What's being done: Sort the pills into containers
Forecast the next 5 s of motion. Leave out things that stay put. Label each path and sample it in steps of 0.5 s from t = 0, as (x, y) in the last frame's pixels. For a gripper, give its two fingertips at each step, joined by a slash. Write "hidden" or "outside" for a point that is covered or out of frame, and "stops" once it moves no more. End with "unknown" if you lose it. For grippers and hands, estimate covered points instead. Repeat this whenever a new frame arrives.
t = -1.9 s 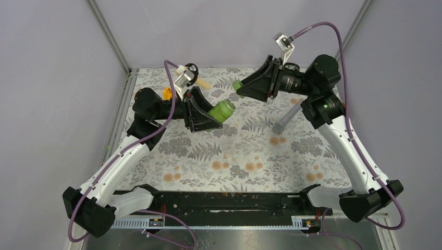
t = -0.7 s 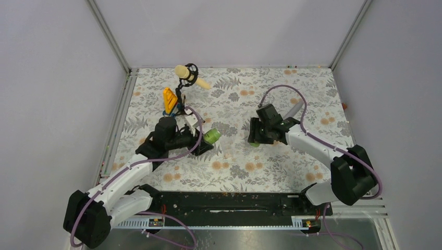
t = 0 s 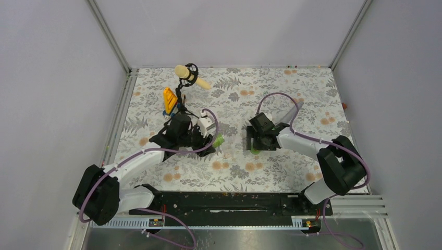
green pill bottle: (216, 142) (218, 141) (219, 141) (220, 142) (220, 141) (220, 141) (220, 140) (216, 134) (202, 114) (189, 94) (189, 90)
robot's left gripper: (210, 143)/(215, 150) (211, 141)/(216, 148) (212, 145)/(216, 152) (212, 143)/(217, 149) (212, 144)/(217, 151) (212, 143)/(217, 149) (211, 144)/(217, 151) (210, 139)/(215, 147) (203, 115)/(210, 125) (188, 88)/(198, 96) (193, 87)/(202, 95)
robot's right gripper: (249, 148)/(265, 148) (242, 140)/(254, 140) (237, 140)/(248, 141) (237, 140)/(246, 142) (237, 140)/(246, 142) (239, 140)/(247, 142) (239, 141)/(248, 143) (243, 140)/(252, 142) (251, 143)/(262, 146) (243, 142)/(256, 144) (229, 135)/(236, 136)

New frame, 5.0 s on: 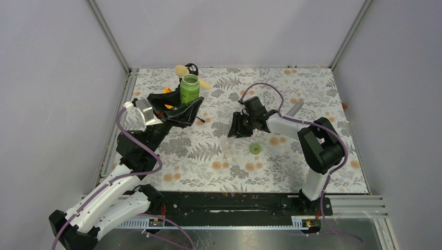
green pill bottle: (189, 90) (191, 91) (193, 93) (194, 93) (196, 94) (197, 96) (198, 97) (199, 100) (200, 101) (206, 107) (216, 118)
green bottle cap: (256, 148) (256, 148) (256, 148) (256, 148) (256, 148) (256, 148) (256, 148) (256, 149) (257, 148) (254, 136) (243, 110)
small clear pill box: (227, 147) (227, 147) (227, 147) (232, 148) (234, 151) stops
robot's left gripper: (193, 87)/(202, 96) (194, 88)/(203, 97) (196, 90)/(205, 98) (198, 90)/(207, 99) (199, 90)/(207, 99) (199, 92)/(208, 101) (200, 95)/(209, 103) (201, 98)/(209, 106) (201, 99)/(209, 107) (208, 103)/(215, 111) (219, 115)/(224, 126)
robot's right gripper: (229, 136)/(235, 136) (230, 139)/(233, 139) (232, 139)/(233, 139) (235, 136)/(236, 136) (236, 141)/(237, 140) (236, 138)/(248, 136) (253, 145)/(268, 144) (251, 150)/(266, 148) (252, 149)/(263, 148) (253, 132)/(264, 132) (240, 111)/(247, 108)

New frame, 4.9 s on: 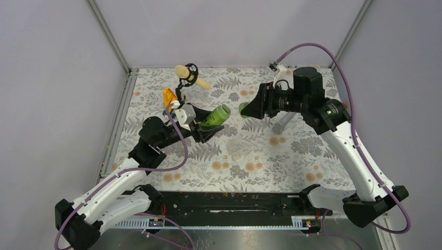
green pill bottle: (215, 117) (219, 122) (222, 124) (224, 128) (225, 128) (225, 123) (227, 122) (227, 122) (228, 119) (228, 117) (230, 115)
green bottle cap: (244, 110) (238, 113) (236, 119) (236, 123) (236, 124) (234, 118) (235, 117) (236, 116) (236, 114) (236, 111) (237, 108)
robot's left gripper: (218, 114)/(224, 125) (223, 120)/(226, 132) (225, 122)/(228, 134) (227, 126)/(229, 137) (228, 128)/(229, 139) (227, 124)/(230, 134) (230, 125)/(231, 135) (231, 125)/(231, 135) (233, 123)/(232, 133) (232, 120)/(231, 131) (234, 117)/(235, 128)
robot's right gripper: (242, 112)/(249, 109) (234, 113)/(238, 111) (234, 121)/(238, 118) (234, 126)/(239, 122) (234, 128)/(238, 123) (231, 119)/(237, 117) (233, 121)/(237, 115) (234, 122)/(236, 113) (234, 119)/(237, 110) (234, 115)/(237, 108) (235, 113)/(239, 105)

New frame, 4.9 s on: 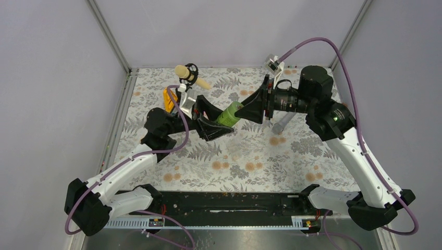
green pill bottle: (229, 115) (231, 110) (231, 107) (232, 108) (231, 104) (232, 101) (233, 102) (232, 102) (232, 112) (232, 120) (233, 122)
green bottle cap: (237, 108) (236, 103) (233, 99) (235, 99) (234, 94) (234, 91) (235, 93) (235, 93) (236, 105) (238, 114) (239, 117)
robot's left gripper: (234, 117)/(234, 128) (236, 114)/(237, 123) (236, 111)/(238, 120) (237, 113)/(239, 121) (237, 109)/(238, 117) (237, 105)/(238, 113) (239, 106)/(240, 114) (239, 105)/(241, 114) (237, 114)/(238, 125) (237, 121)/(237, 133) (237, 122)/(237, 133)
robot's right gripper: (234, 113)/(238, 106) (231, 106)/(236, 100) (229, 101)/(236, 96) (231, 104)/(238, 96) (231, 97)/(238, 91) (230, 94)/(237, 89) (231, 97)/(238, 90) (231, 98)/(242, 91) (234, 107)/(247, 94) (235, 121)/(244, 110) (228, 111)/(241, 104)

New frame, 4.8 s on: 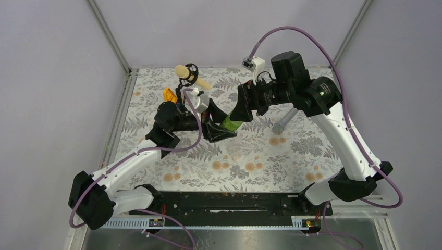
robot's left gripper: (237, 122)/(237, 133) (237, 123)/(237, 134) (238, 125)/(237, 136) (237, 125)/(237, 136) (236, 124)/(235, 135) (236, 123)/(236, 135) (236, 121)/(236, 132) (231, 110)/(234, 121) (235, 121)/(236, 132) (237, 124)/(237, 135) (233, 119)/(235, 129)
robot's right gripper: (231, 117)/(242, 108) (230, 103)/(246, 98) (234, 118)/(244, 106) (233, 110)/(244, 103) (240, 100)/(258, 95) (239, 124)/(246, 110) (236, 116)/(242, 110) (230, 97)/(246, 99) (238, 117)/(248, 105) (238, 121)/(245, 109) (233, 112)/(240, 109)

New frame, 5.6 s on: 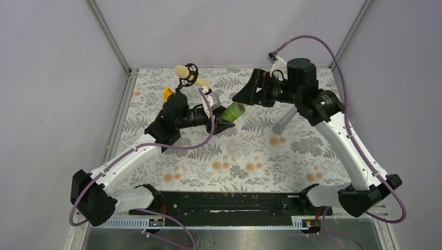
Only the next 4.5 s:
green pill bottle: (232, 113) (233, 119) (233, 115) (235, 113) (235, 121) (235, 122) (234, 117) (233, 118) (233, 127) (233, 127)
green bottle cap: (238, 108) (240, 114) (239, 109) (240, 108) (242, 116) (242, 118) (240, 112) (239, 113) (241, 123) (242, 124)
robot's left gripper: (232, 113)/(235, 123) (234, 119)/(236, 130) (234, 118)/(236, 127) (235, 113)/(239, 123) (237, 124)/(238, 134) (238, 125)/(238, 135) (233, 115)/(237, 125) (234, 120)/(237, 131) (237, 130)/(236, 141) (237, 129)/(237, 140)
robot's right gripper: (233, 99)/(247, 100) (236, 118)/(243, 111) (233, 111)/(241, 109) (236, 97)/(254, 98) (239, 123)/(247, 110) (239, 124)/(244, 115) (232, 109)/(243, 109) (234, 115)/(249, 101) (238, 134)/(244, 116) (237, 132)/(242, 121)

